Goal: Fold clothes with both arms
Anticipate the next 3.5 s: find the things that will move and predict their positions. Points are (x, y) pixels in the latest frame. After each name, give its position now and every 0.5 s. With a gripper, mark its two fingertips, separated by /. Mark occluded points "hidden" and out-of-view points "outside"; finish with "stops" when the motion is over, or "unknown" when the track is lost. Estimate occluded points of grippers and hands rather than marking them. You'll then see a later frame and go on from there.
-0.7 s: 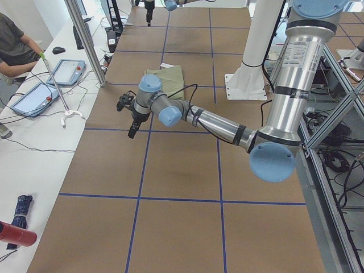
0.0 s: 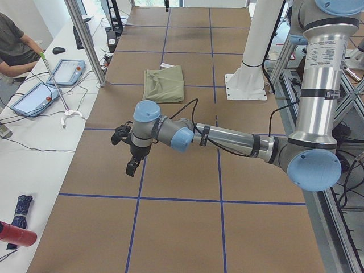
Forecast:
robot's left gripper: (132, 175)/(141, 160) (139, 195)/(146, 177) (148, 204)/(155, 185) (152, 200)/(159, 180) stops
robot's right gripper: (168, 13)/(167, 7) (174, 12)/(173, 7) (179, 9)/(179, 5) (183, 10)/(184, 6) (182, 8)/(183, 3) stops

